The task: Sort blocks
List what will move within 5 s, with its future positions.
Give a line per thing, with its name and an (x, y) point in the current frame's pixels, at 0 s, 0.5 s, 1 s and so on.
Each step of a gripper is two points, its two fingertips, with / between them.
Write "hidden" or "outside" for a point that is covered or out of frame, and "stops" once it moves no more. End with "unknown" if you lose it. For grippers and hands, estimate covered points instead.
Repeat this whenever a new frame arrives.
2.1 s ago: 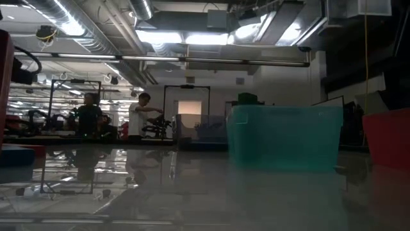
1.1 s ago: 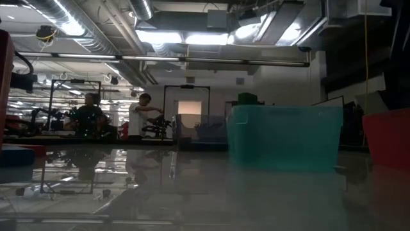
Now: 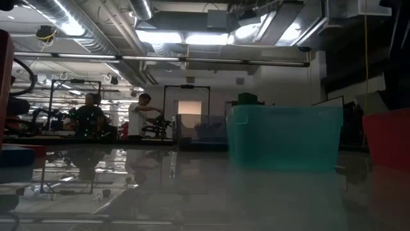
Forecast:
green block: hidden hidden (135, 13) (210, 21) (243, 73) (252, 85) (254, 86) (276, 136) (282, 150) stops
robot's left gripper: outside outside (109, 49)/(116, 35) (209, 45)/(214, 31) (241, 91)/(247, 79) (252, 91)/(258, 80) (251, 93)/(257, 83) (250, 80)/(258, 58) (120, 49)/(97, 15) (26, 104)/outside (35, 132)/outside
robot's right gripper: outside/(397, 44) outside/(401, 43) (396, 21)/(385, 36) (388, 3)/(378, 26) (387, 2)/(377, 25) (388, 3)/(377, 26) (388, 3)/(377, 26) (388, 1)/(378, 25) outside/(372, 18) outside/(366, 17) outside/(364, 13)

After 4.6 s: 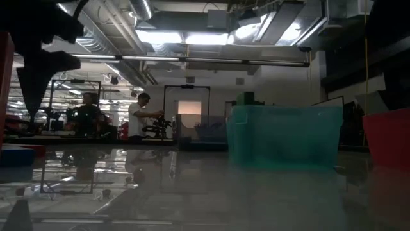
red block: (23, 151) (27, 146) (30, 142) (38, 121) (58, 48) hidden hidden hidden hidden (127, 1) (218, 16)
robot's left gripper: (32, 110)/outside (33, 136)/outside (18, 151)/outside (25, 127)/(7, 127) (70, 39)/(50, 28) outside outside outside outside outside (108, 14)/outside
robot's right gripper: outside/(365, 16) outside/(364, 13) outside/(360, 13) outside outside outside outside outside outside outside outside

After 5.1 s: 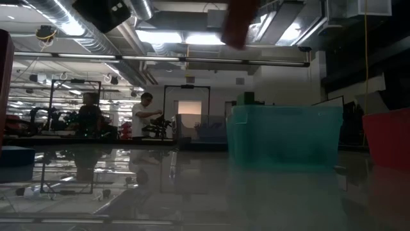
red block: (240, 19) (400, 39) hidden hidden hidden hidden hidden hidden hidden hidden hidden
blue block: (14, 157) (14, 157) (14, 157) (14, 157) (26, 136) (38, 116) (47, 100) hidden hidden hidden hidden
robot's left gripper: (102, 20)/outside (78, 23)/outside (18, 34)/outside outside (38, 134)/outside (21, 152)/(1, 155) (64, 81)/(51, 78) outside outside outside outside
robot's right gripper: outside (409, 5)/(398, 10) outside outside outside outside outside outside outside outside outside

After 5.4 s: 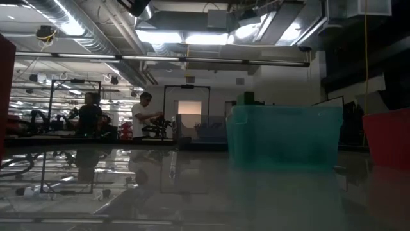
blue block: hidden (147, 40) (181, 78) (198, 108) (208, 132) stops
robot's left gripper: outside (113, 38)/(89, 22) (42, 70)/(15, 56) (21, 63)/outside (18, 74)/outside (0, 124)/outside outside outside outside outside outside
robot's right gripper: outside (142, 1)/(143, 2) (183, 75)/(184, 74) (203, 92)/(207, 90) (190, 87)/(196, 89) (176, 69)/(182, 75) (172, 45)/(175, 55) outside/(155, 15) outside (119, 0)/(130, 21) outside

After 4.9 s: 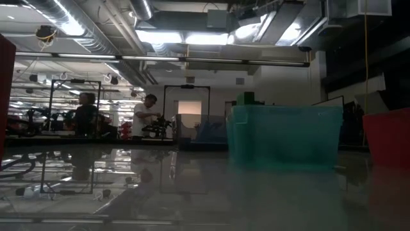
red block: hidden hidden hidden hidden hidden (320, 48) (353, 53) hidden hidden hidden hidden
robot's right gripper: outside outside outside outside outside (270, 16)/(270, 21) (379, 40)/(376, 43) outside outside outside outside

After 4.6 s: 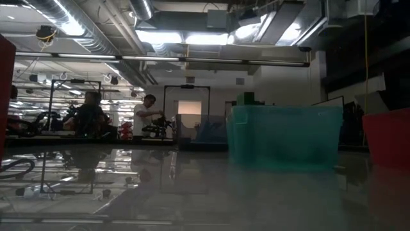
robot's left gripper: outside outside outside (153, 10)/(151, 9) (189, 75)/(189, 76) (192, 94)/(194, 97) (180, 68)/(183, 68) (16, 59)/outside outside outside outside
robot's right gripper: outside outside (401, 31)/(389, 42) (342, 17)/(339, 32) outside/(318, 12) outside/(305, 13) (301, 4)/(300, 23) (307, 57)/(304, 66) (311, 66)/(307, 77) (308, 63)/(304, 76) (308, 63)/(304, 76)

